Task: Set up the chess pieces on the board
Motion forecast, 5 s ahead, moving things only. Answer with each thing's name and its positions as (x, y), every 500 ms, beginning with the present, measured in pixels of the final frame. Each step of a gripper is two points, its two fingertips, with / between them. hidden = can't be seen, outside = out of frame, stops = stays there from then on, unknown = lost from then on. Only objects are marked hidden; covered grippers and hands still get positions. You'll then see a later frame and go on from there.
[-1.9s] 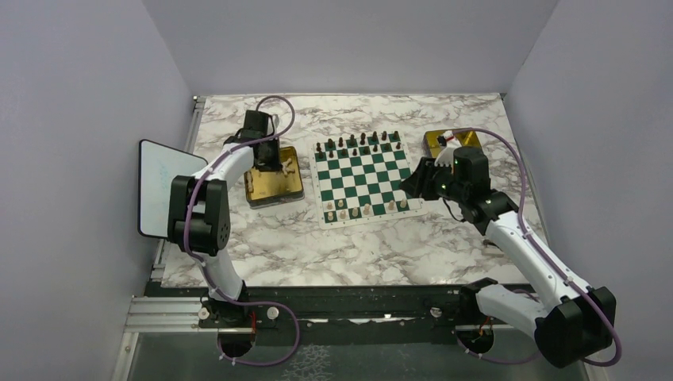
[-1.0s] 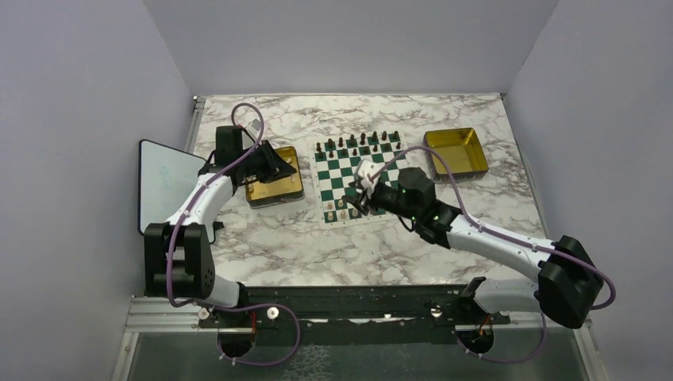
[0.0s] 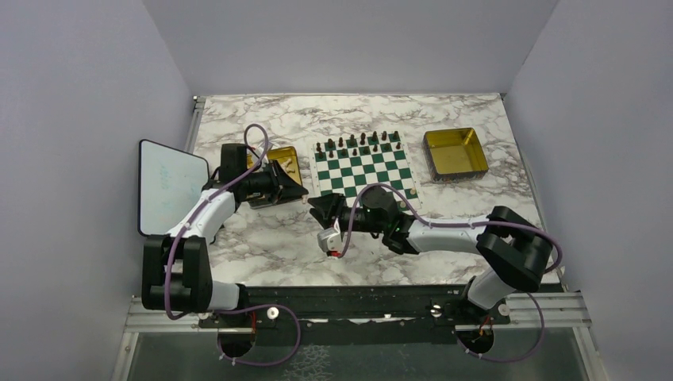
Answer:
light wooden pawn: (308, 194) (309, 196) (309, 197) (309, 198) (309, 201) (325, 188) (335, 178) (339, 175) (339, 175) (339, 177) (339, 184)
robot's left gripper: (307, 193)/(308, 191) (308, 195)/(309, 193) (309, 196)/(310, 194) (309, 196)/(310, 194) (306, 195)/(310, 189) (298, 183)/(304, 179) (294, 180)/(301, 178) (322, 184)/(328, 190) (334, 176)/(345, 196) (341, 174)/(349, 190) (344, 186)/(345, 190)
robot's right gripper: (308, 212)/(306, 203) (305, 213)/(303, 206) (303, 210)/(301, 204) (302, 204)/(301, 204) (306, 205)/(306, 204) (323, 188)/(323, 187) (341, 175)/(341, 174) (341, 176)/(341, 176) (342, 173)/(342, 172) (339, 179)/(339, 179) (340, 186)/(341, 185)

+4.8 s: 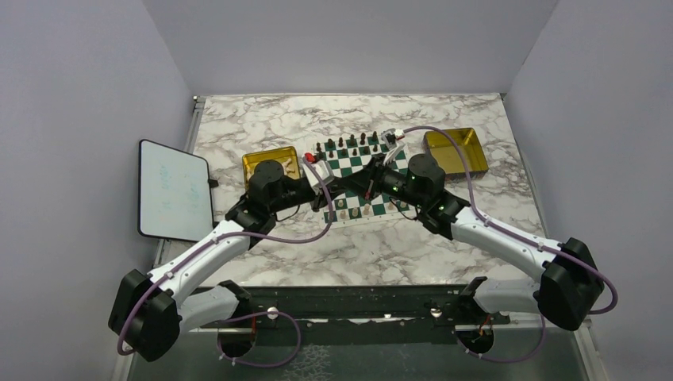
light wooden pawn: (339, 180) (341, 190) (344, 195) (366, 189) (390, 191) (399, 196) stops
robot's left gripper: (344, 180)/(347, 187) (345, 192)/(346, 196) (343, 192)/(345, 207) (332, 179)/(343, 210) (306, 170)/(329, 190) (293, 171)/(320, 186) (293, 171)/(320, 186) (292, 171)/(319, 186) (292, 171)/(319, 186) (292, 172)/(319, 187) (285, 173)/(314, 184)
robot's right gripper: (339, 181)/(339, 181) (342, 192)/(343, 191) (344, 197)/(345, 197) (368, 179)/(369, 178) (393, 185)/(394, 185) (398, 192)/(399, 192) (399, 191)/(400, 190) (400, 193)/(401, 192) (398, 193)/(402, 192) (396, 190)/(403, 189) (392, 174)/(410, 172)

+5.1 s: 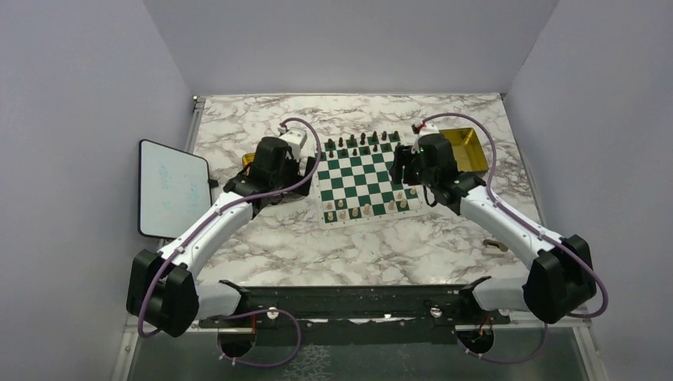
robot's right gripper: (391, 170)/(411, 169) (400, 178)/(415, 177) (411, 181)/(421, 182) (412, 184)/(418, 184) (411, 185)/(416, 185) stops

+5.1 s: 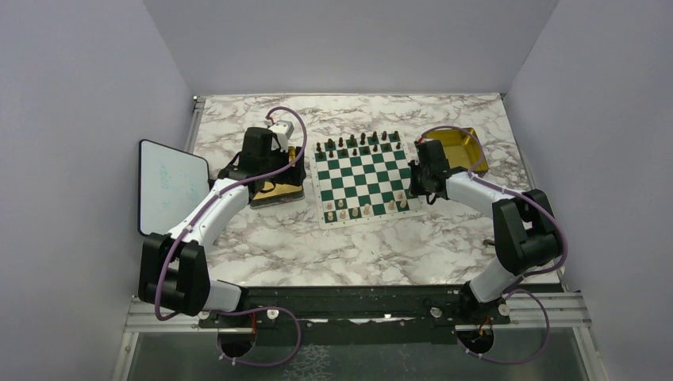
robot's left gripper: (280, 169)/(305, 174) (280, 169)/(305, 174) (280, 169)/(305, 174) (280, 169)/(305, 174) (279, 169)/(305, 174) (273, 162)/(286, 162) (278, 167)/(286, 167) (281, 171)/(288, 171) (283, 171)/(286, 171) (280, 170)/(282, 170) (279, 164)/(280, 164)
robot's right gripper: (412, 189)/(414, 189) (412, 189)/(414, 189) (410, 188)/(414, 188) (408, 187)/(415, 187) (407, 187)/(418, 186) (407, 158)/(423, 158) (404, 164)/(418, 163) (403, 167)/(418, 165) (403, 167)/(418, 165) (401, 169)/(415, 168) (394, 172)/(405, 171)

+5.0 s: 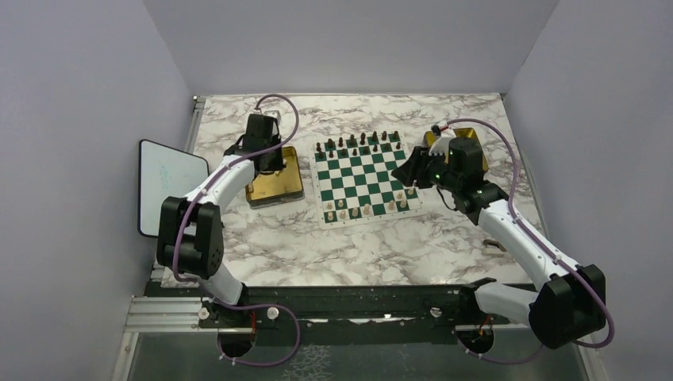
light wooden pawn: hidden (299, 164) (316, 163) (325, 153) (333, 148) stops
robot's left gripper: (279, 164)/(281, 163) (297, 162)/(299, 162) (314, 162)/(315, 161) (323, 151)/(323, 150) (331, 148)/(332, 147) stops
robot's right gripper: (393, 172)/(405, 172) (374, 178)/(383, 175) (361, 163)/(366, 165) (340, 161)/(342, 162) (336, 152)/(335, 156) (339, 148)/(335, 152) stops

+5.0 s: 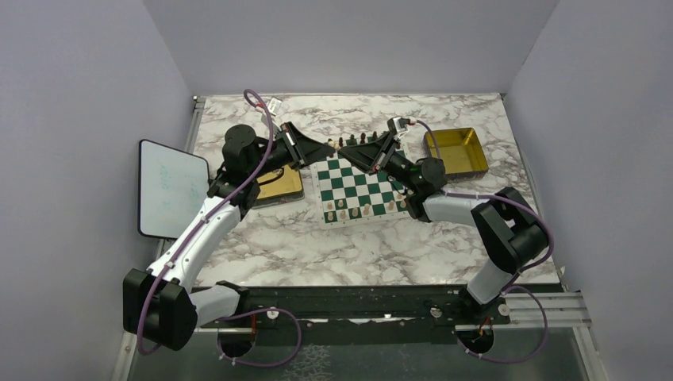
light wooden pawn: (335, 148) (342, 155) (365, 170) (386, 188) (388, 194) stops
robot's left gripper: (334, 149)/(335, 148) (327, 159)/(328, 158) (310, 170)/(312, 171) (306, 183)/(307, 183) stops
robot's right gripper: (340, 150)/(339, 151) (344, 156)/(344, 156) (367, 165)/(369, 165) (386, 195)/(389, 195) (388, 193)/(391, 193) (388, 192)/(391, 192) (388, 195)/(391, 194) (387, 196)/(390, 195) (386, 198)/(390, 197) (384, 198)/(392, 196) (382, 185)/(392, 182)

